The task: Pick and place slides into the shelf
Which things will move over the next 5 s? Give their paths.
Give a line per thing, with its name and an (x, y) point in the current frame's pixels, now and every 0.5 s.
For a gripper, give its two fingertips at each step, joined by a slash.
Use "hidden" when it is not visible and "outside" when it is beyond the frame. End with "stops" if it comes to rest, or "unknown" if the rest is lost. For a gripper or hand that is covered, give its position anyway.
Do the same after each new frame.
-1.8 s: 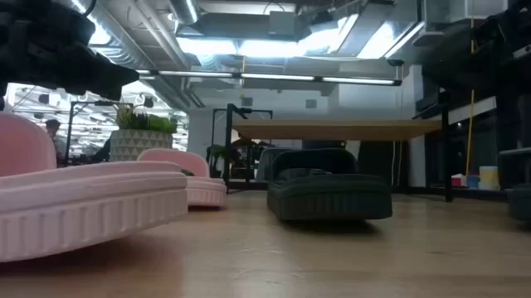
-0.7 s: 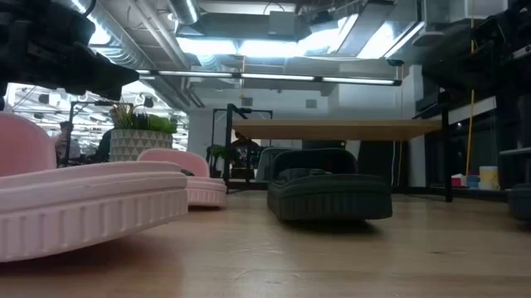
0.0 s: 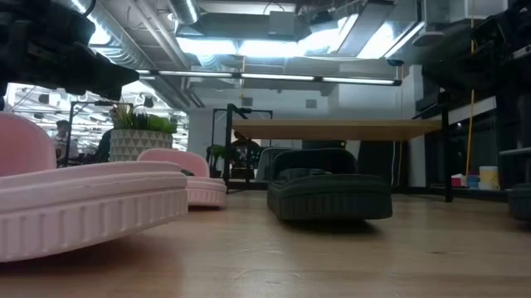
robot's left gripper: (137, 77)/(137, 77) (137, 77)/(137, 77) (137, 77)/(137, 77) (137, 77)/(137, 77) (137, 77)/(137, 77) (137, 77)/(137, 77) (137, 77)/(137, 77) (137, 74)/(137, 74) (141, 73)/(140, 73) (136, 87)/(136, 87) (141, 91)/(141, 91)
robot's right gripper: (427, 62)/(423, 64) (427, 62)/(423, 65) (427, 62)/(423, 64) (427, 62)/(423, 65) (427, 62)/(423, 65) (427, 62)/(423, 64) (427, 62)/(423, 64) (427, 62)/(423, 64) (427, 63)/(423, 64) (427, 73)/(423, 75) (426, 74)/(424, 75)

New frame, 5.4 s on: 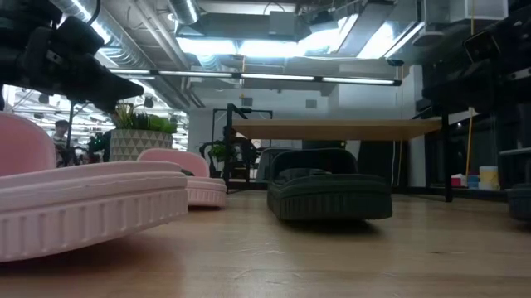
robot's left gripper: (142, 92)/(142, 92) (141, 104)/(141, 104) (146, 82)/(146, 82) (148, 61)/(148, 61) (142, 60)/(142, 60) (139, 57)/(139, 57) (141, 59)/(141, 59) (141, 59)/(141, 59) (142, 51)/(142, 51) (140, 39)/(140, 39) (120, 22)/(120, 22)
robot's right gripper: (424, 86)/(423, 87) (424, 84)/(421, 85) (418, 76)/(416, 77) (418, 75)/(416, 76) (418, 76)/(416, 77) (418, 84)/(418, 84) stops

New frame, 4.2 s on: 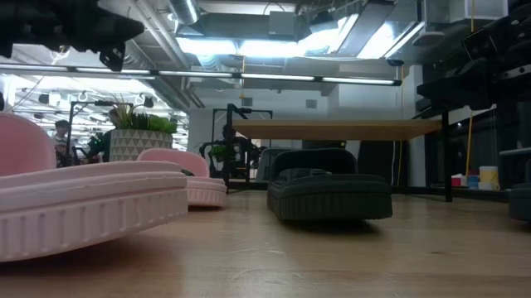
robot's left gripper: (143, 29)/(143, 29) (131, 37)/(131, 37) (112, 23)/(112, 23) (46, 28)/(46, 28) outside outside outside outside outside outside outside
robot's right gripper: (419, 83)/(417, 84) (419, 83)/(418, 83) (423, 81)/(421, 82) (426, 79)/(424, 80) (426, 77)/(423, 78) (425, 69)/(422, 70) stops

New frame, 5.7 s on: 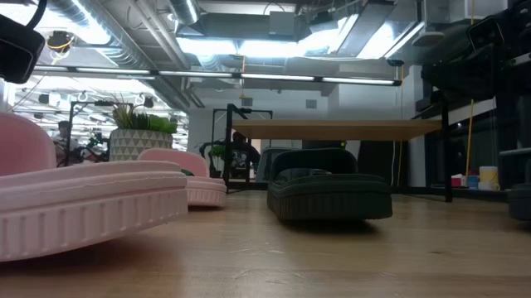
pink slide sandal: (63, 190) (63, 190) (63, 190) (63, 191) (66, 191) (73, 194) (74, 193) (84, 188) (110, 183) stops
robot's left gripper: outside outside outside outside outside outside outside (39, 157)/(39, 157) (106, 164)/(105, 164) (106, 167)/(104, 166) (115, 164)/(114, 163)

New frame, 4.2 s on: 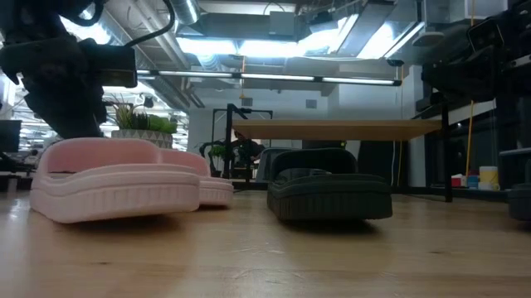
pink slide sandal: (113, 181) (109, 181) (105, 180) (100, 180) (102, 180) stops
robot's left gripper: (105, 166)/(104, 166) (113, 165)/(112, 164) (115, 164)/(114, 163) (118, 164)/(117, 163) (123, 162)/(122, 161) (116, 159)/(110, 152) (144, 101)/(138, 85) (120, 97)/(115, 75) (108, 117)/(110, 110) (106, 124)/(107, 119) (107, 124)/(111, 119)

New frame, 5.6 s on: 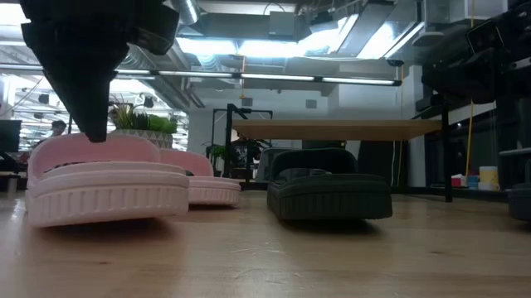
pink slide sandal: (105, 181) (103, 178) (101, 175) (82, 131) (84, 77) (136, 44) (197, 54) (239, 72) (261, 68) (265, 72) (269, 76)
robot's left gripper: (99, 145)/(101, 145) (93, 150)/(94, 152) (94, 150)/(94, 151) (93, 147)/(93, 147) (105, 75)/(105, 75) (159, 31)/(159, 31) (201, 44)/(201, 44) (253, 65)/(253, 65) (265, 58)/(265, 58) (269, 62)/(269, 62) (268, 65)/(268, 65)

